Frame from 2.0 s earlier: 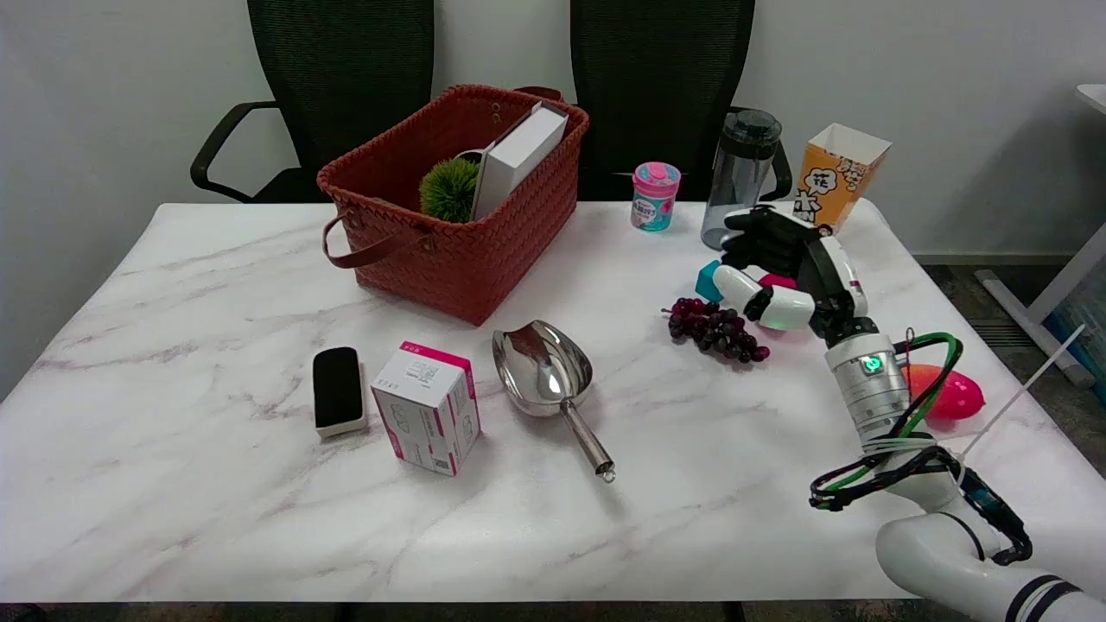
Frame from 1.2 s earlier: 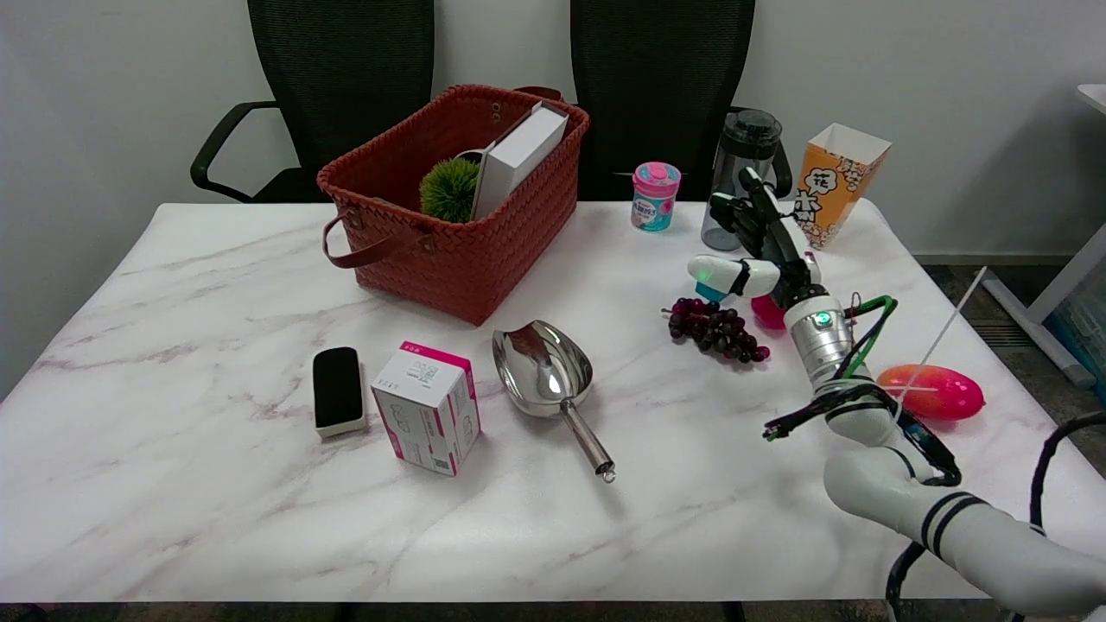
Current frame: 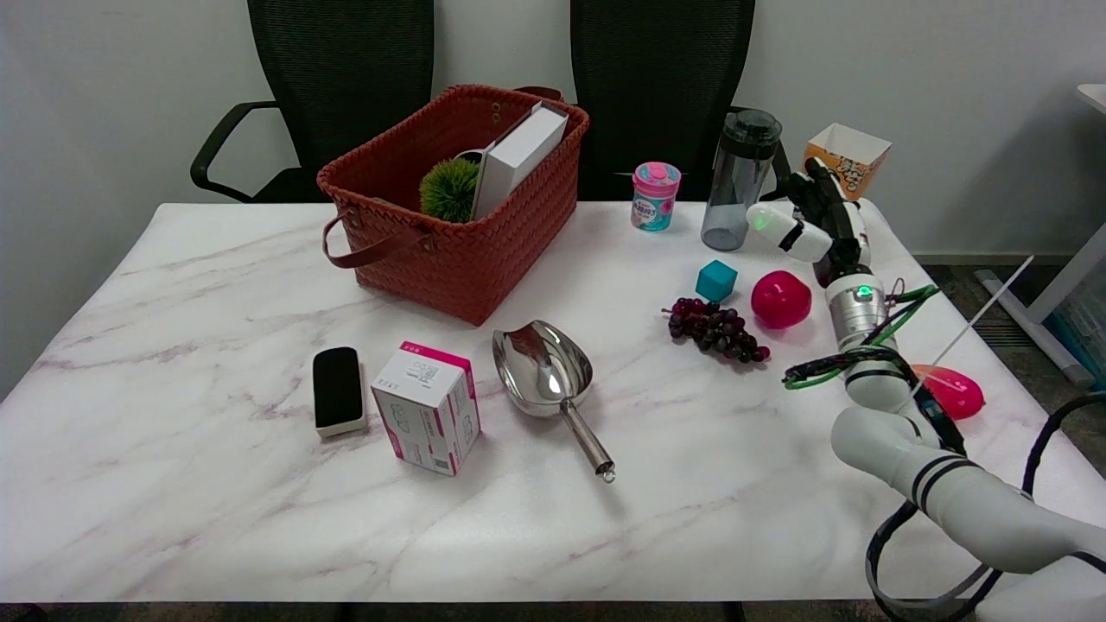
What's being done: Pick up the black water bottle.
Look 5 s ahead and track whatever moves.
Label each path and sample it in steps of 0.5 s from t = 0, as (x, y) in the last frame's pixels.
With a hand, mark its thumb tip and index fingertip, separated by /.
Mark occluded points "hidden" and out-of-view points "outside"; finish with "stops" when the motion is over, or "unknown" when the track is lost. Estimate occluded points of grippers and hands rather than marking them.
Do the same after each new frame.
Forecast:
five-fingered robot hand: (750, 213)/(772, 185) (731, 202)/(766, 173) (727, 202)/(763, 175) (729, 205)/(766, 180) (731, 205)/(773, 180) (728, 201)/(773, 176) (720, 194)/(765, 172) (715, 189)/(760, 171) (720, 194)/(763, 176) (724, 192)/(764, 171) (725, 185)/(772, 162)

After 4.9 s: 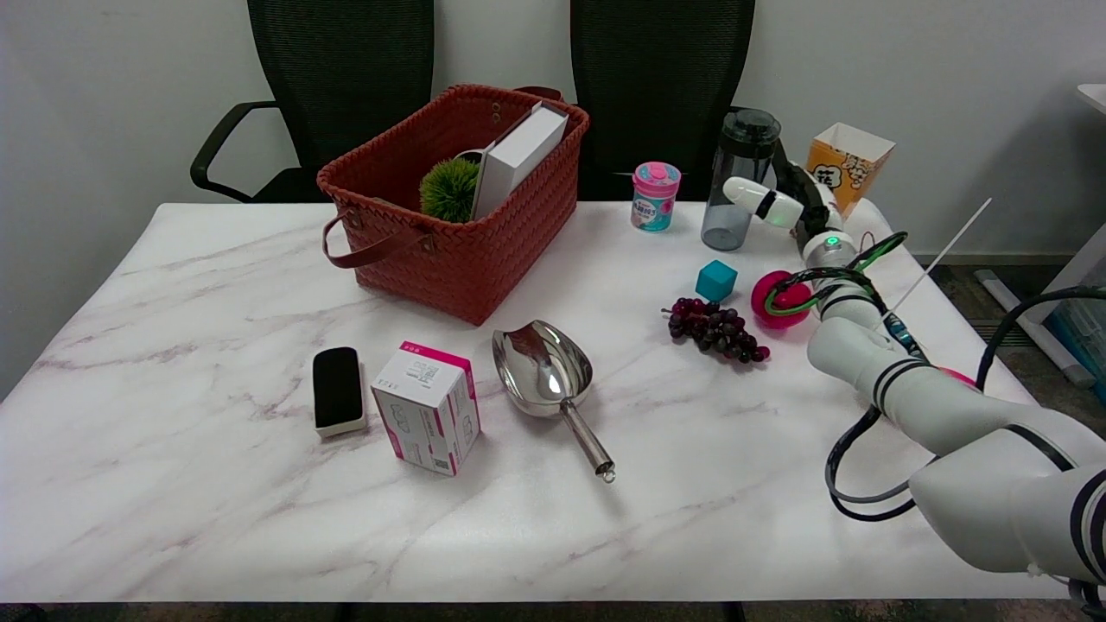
five-fingered robot hand: (726, 185)/(772, 162) (720, 184)/(772, 161) (711, 183)/(768, 161) (702, 182)/(762, 162) (693, 175)/(756, 158) (691, 174)/(757, 159) (695, 188)/(758, 166) (698, 194)/(757, 170) (701, 197)/(754, 174) (706, 200)/(750, 179) (711, 203)/(746, 184)

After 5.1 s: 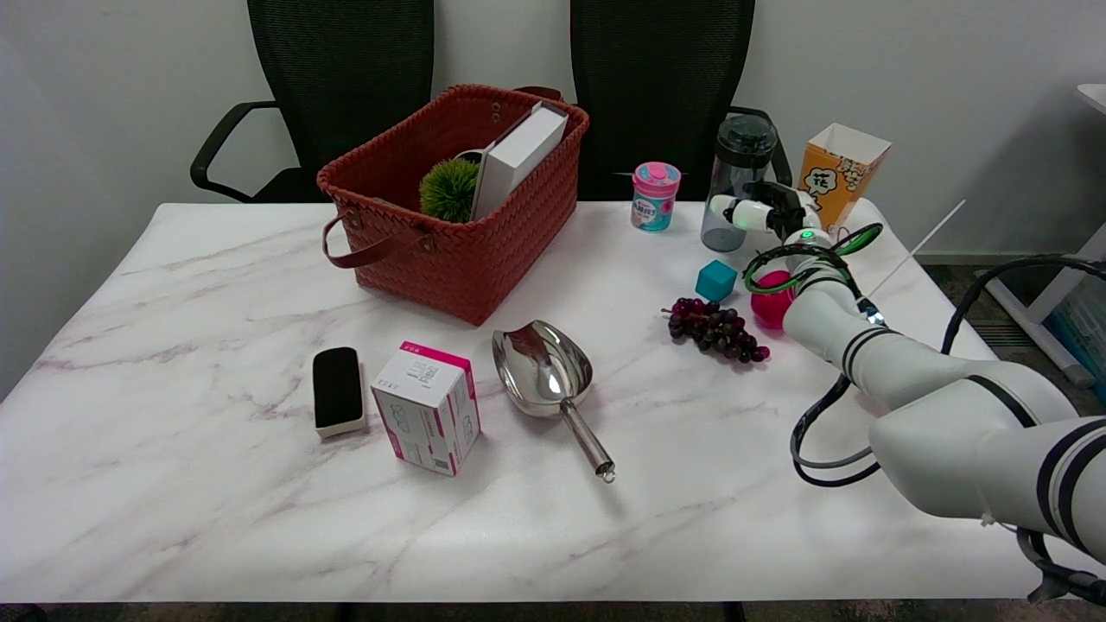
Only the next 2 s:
black water bottle: (736, 183) (736, 180) (736, 176) (734, 166) (734, 128)
five-fingered robot hand: (712, 204)/(745, 185) (711, 200)/(742, 183) (710, 197)/(740, 181) (709, 187)/(736, 171) (705, 154)/(733, 135)

